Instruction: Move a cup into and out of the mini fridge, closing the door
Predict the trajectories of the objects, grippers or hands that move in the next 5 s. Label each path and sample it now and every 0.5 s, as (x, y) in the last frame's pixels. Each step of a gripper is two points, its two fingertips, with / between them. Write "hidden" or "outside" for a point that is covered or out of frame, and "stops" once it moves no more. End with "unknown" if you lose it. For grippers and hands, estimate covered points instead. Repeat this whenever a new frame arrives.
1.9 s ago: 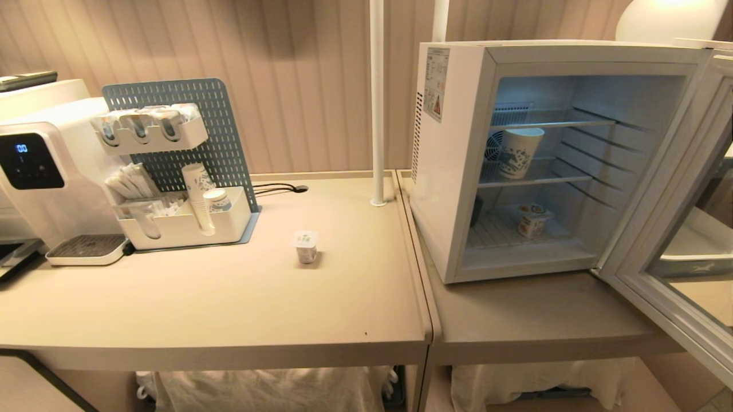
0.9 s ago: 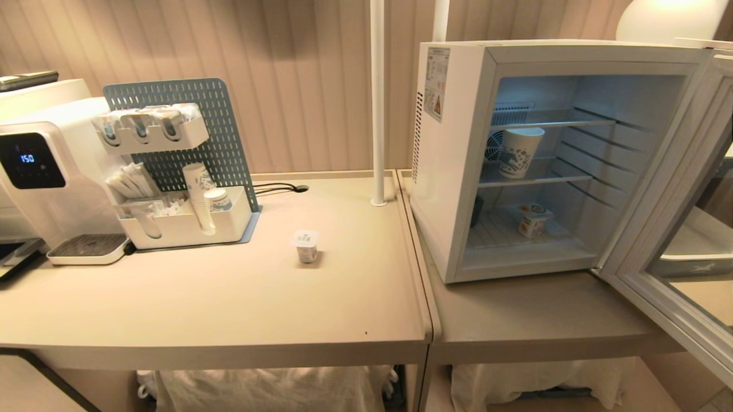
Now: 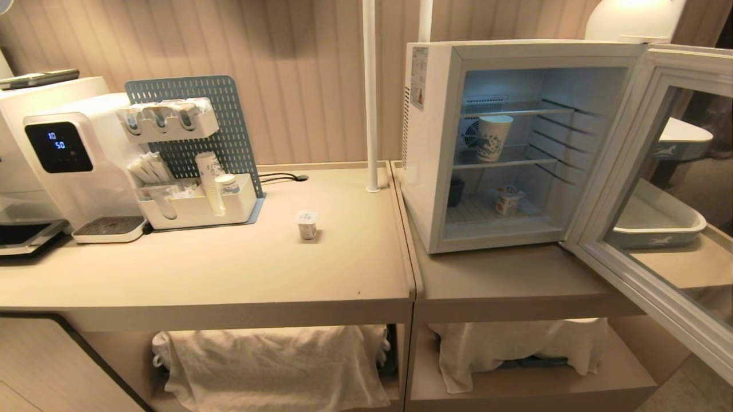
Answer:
small white yogurt cup: (307, 225) (309, 225) (328, 224) (364, 223) (400, 222) (436, 221) (452, 230) (462, 245) stops
white mini fridge door with glass window: (670, 185) (675, 187) (691, 187) (717, 190) (728, 205) (727, 235) hidden hidden hidden hidden hidden
robot's right gripper: outside outside outside outside outside outside outside outside outside (612, 289)/(632, 282) (533, 289)/(565, 278)

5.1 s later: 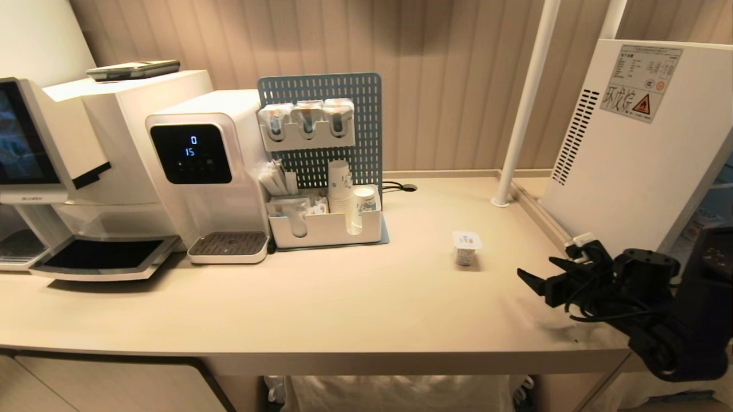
small white yogurt cup: (465, 250) (465, 250) (465, 250) (465, 250) (465, 250) (465, 250) (466, 249) (473, 247) (505, 246) (624, 260) hidden
robot's right gripper: (519, 276)/(552, 264) (482, 265)/(516, 252) (478, 271)/(513, 257) (474, 275)/(509, 260) (462, 269)/(496, 253) (451, 257)/(484, 241) (447, 253)/(479, 237) (456, 250)/(471, 243) (486, 245)/(500, 240) (596, 256)/(623, 254) outside

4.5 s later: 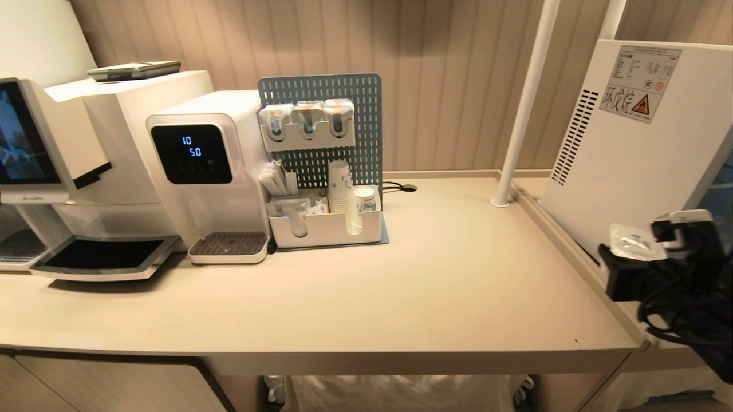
robot's right gripper: (607, 254)/(635, 252) (625, 107)/(643, 113) outside outside outside outside stops

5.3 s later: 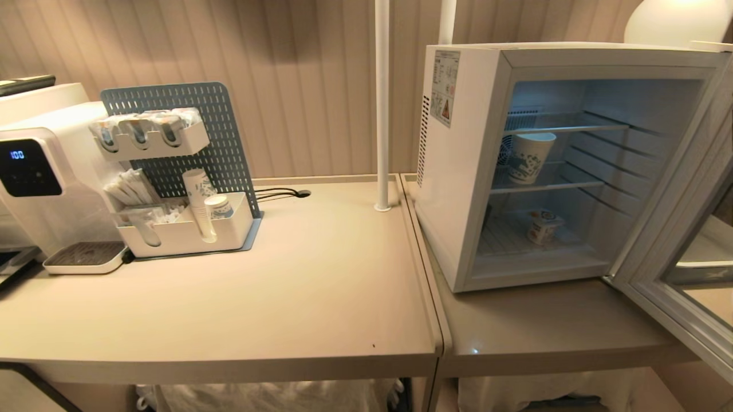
small white yogurt cup: hidden hidden hidden (602, 217) (573, 212) (541, 202) (535, 195) (530, 189) (528, 188) stops
white mini fridge door with glass window: (708, 230) (715, 267) stops
robot's right gripper: outside outside outside (614, 249)/(634, 245) (539, 206)/(561, 203) (512, 202)/(532, 198) (507, 197)/(526, 194) (505, 204)/(523, 201) (504, 205)/(523, 202) (500, 204)/(517, 202) (495, 210)/(524, 206)

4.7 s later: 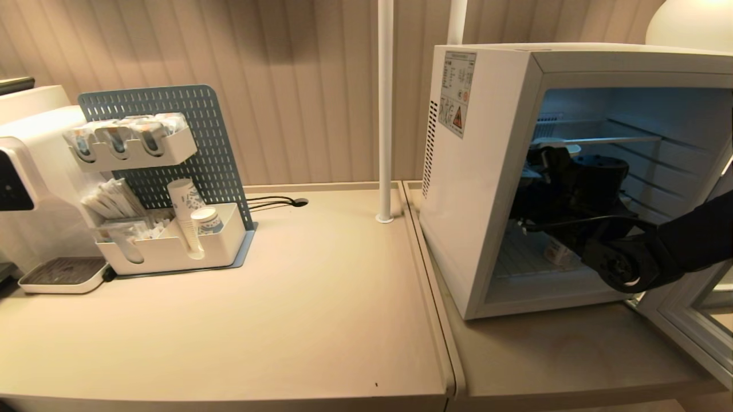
small white yogurt cup: (526, 185) (525, 185) (525, 185) (525, 185) (525, 185) (525, 185) (525, 185) (525, 185) (519, 181) (505, 169) (487, 154)
white mini fridge door with glass window: (716, 269) (716, 269) (716, 269) (716, 269) (716, 269) (716, 269) (716, 269) (716, 269) (715, 257) (707, 228) (691, 198)
robot's right gripper: (499, 205)/(517, 202) (496, 212)/(529, 207) (505, 215)/(548, 209) (531, 217)/(586, 209) (655, 225)/(695, 222) outside outside outside outside stops

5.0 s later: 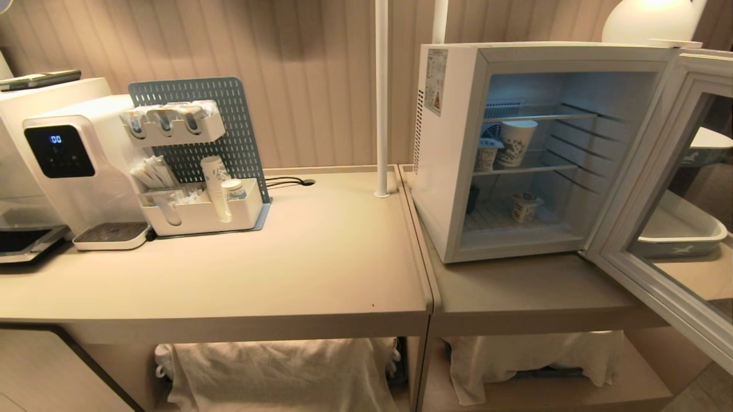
small white yogurt cup: (487, 154) (488, 153) (475, 153) (433, 155) (390, 156) (348, 157) (314, 158) stops
white mini fridge door with glass window: (691, 198) (693, 197) (682, 196) (646, 197) (606, 201) (569, 204) (534, 206) (532, 206) (531, 206) (517, 209) (464, 220)
robot's right gripper: outside outside outside outside outside outside outside outside (610, 247)/(610, 247) (566, 283)/(566, 282) (471, 261)/(471, 261)

